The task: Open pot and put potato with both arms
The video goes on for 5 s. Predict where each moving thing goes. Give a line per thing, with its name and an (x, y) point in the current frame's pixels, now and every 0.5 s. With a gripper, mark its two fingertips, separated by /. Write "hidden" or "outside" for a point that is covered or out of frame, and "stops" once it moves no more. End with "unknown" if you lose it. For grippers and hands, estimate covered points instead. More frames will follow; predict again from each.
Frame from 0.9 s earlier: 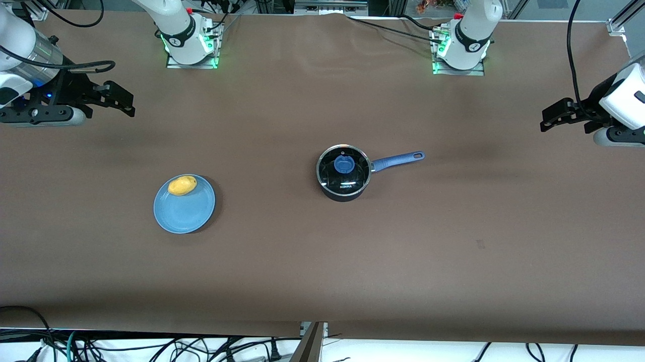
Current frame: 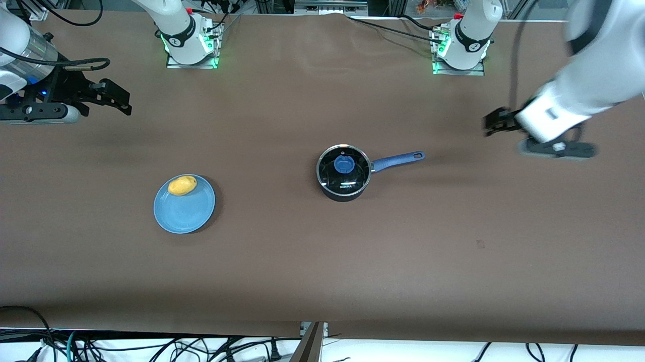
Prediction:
glass lid with blue knob: (344, 170) (344, 170) (344, 170) (344, 170) (344, 170) (344, 170) (346, 173) (377, 189) (447, 201) (490, 203) (492, 202)
robot's left gripper: (488, 132)/(527, 136) (390, 157)/(423, 155) (342, 165)/(371, 162) (331, 164)/(359, 160) (329, 164)/(356, 159) (332, 165)/(354, 161) (334, 167)/(352, 164) (360, 180)/(380, 178) (444, 196)/(466, 200) (490, 195)/(510, 199) (488, 195)/(507, 198)
robot's right gripper: (90, 113)/(129, 112) (89, 113)/(128, 112) (93, 124)/(132, 123) (95, 125)/(133, 122) (84, 109)/(124, 106) (82, 106)/(122, 103) (86, 110)/(126, 107) (114, 141)/(149, 139) (147, 165)/(176, 169) (165, 175)/(189, 185) (167, 177)/(186, 186)

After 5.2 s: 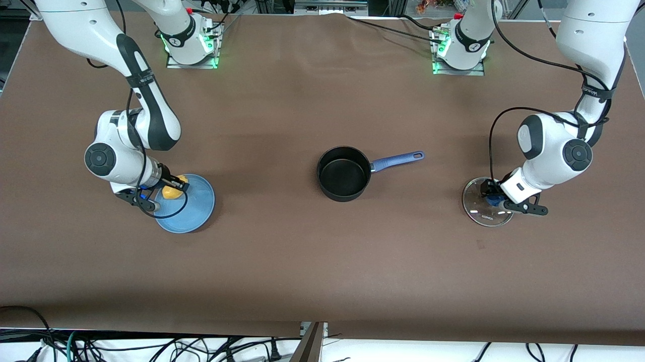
yellow potato: (175, 187) (179, 189) (212, 179) (290, 159) (333, 153) (343, 169) (342, 188) stops
robot's left gripper: (484, 195)/(502, 198) (494, 194)/(522, 198) (531, 169)/(565, 172) (558, 144)/(598, 146) stops
robot's right gripper: (169, 179)/(185, 186) (169, 182)/(182, 187) (208, 172)/(221, 180) (295, 145)/(306, 155) (343, 138)/(352, 148) (344, 139)/(361, 157) (288, 157)/(313, 175) (178, 147)/(210, 159) (118, 126)/(153, 132) (101, 133)/(137, 135) (91, 123)/(128, 124)

